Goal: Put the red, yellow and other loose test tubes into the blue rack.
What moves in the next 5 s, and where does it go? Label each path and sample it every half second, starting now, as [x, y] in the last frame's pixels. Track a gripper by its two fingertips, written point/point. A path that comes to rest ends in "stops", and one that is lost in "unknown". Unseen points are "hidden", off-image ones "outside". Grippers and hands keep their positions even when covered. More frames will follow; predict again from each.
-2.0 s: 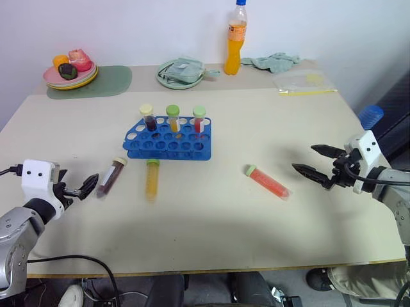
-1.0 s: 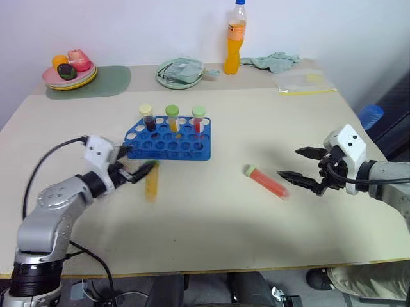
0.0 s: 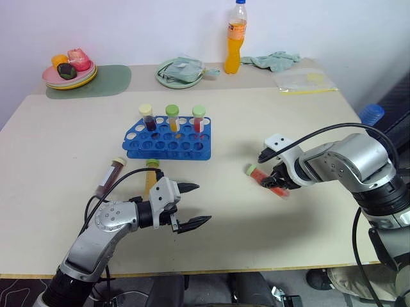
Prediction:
red test tube with light green cap: [268, 182] [246, 154] [192, 117] [188, 130] [186, 129] [189, 133] [191, 136] [191, 139] [194, 138] stops
yellow test tube with green cap: [152, 180] [150, 180] [149, 181] [145, 182] [145, 182] [146, 182] [147, 182] [146, 182] [157, 181] [150, 175] [154, 153]
left gripper: [200, 186]/[212, 217] [186, 180]/[201, 207] [149, 147]/[171, 163] [145, 152]/[167, 168] [143, 153]/[164, 169] [142, 151]/[164, 167] [139, 153]/[162, 164] [138, 162]/[162, 169] [148, 176]/[167, 182] [144, 173]/[156, 178] [147, 151]/[160, 155]
right gripper: [268, 176]/[261, 184] [247, 146]/[238, 153] [197, 111]/[184, 116] [193, 123]/[180, 128] [190, 122]/[178, 127] [195, 127]/[183, 134] [211, 130]/[198, 148] [224, 136]/[212, 164] [220, 149]/[213, 182] [217, 157]/[210, 191] [218, 158]/[208, 188]

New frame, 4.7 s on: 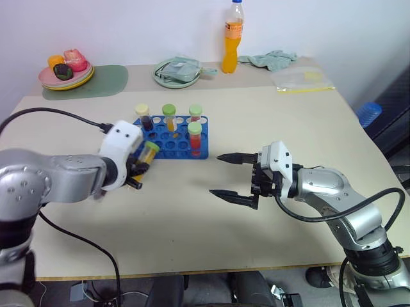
yellow test tube with green cap: [143, 163] [164, 144] [179, 128] [174, 126] [173, 135] [172, 138] [169, 138] [167, 138] [169, 138] stops
dark brown test tube with cream cap: [108, 178] [109, 178] [109, 178] [108, 176] [106, 177] hidden hidden [105, 181] [112, 157] [138, 115] [144, 122]
left gripper: [135, 162]/[149, 166] [157, 141]/[170, 146] [173, 124]/[186, 129] [168, 122]/[181, 126] [163, 124]/[191, 129] [127, 99]/[162, 105] [108, 132]/[136, 141] [101, 166]/[120, 174] [107, 148]/[122, 151] [129, 106]/[147, 106] [136, 114]/[152, 116]
right gripper: [216, 157]/[209, 191] [220, 158]/[208, 185] [223, 158]/[207, 180] [222, 157]/[206, 179] [221, 157]/[205, 179] [219, 157]/[203, 180] [215, 155]/[201, 178] [213, 158]/[200, 183] [212, 165]/[201, 191] stops

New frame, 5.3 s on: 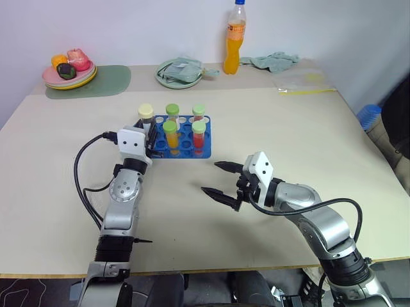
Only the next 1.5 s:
dark brown test tube with cream cap: [148, 127] [146, 127] [147, 132] [147, 137]
left gripper: [140, 119]/[155, 122] [138, 119]/[153, 119] [138, 125]/[156, 123] [102, 123]/[135, 131]
right gripper: [214, 163]/[201, 187] [214, 164]/[201, 188] [214, 164]/[201, 188] [242, 153]/[228, 177]

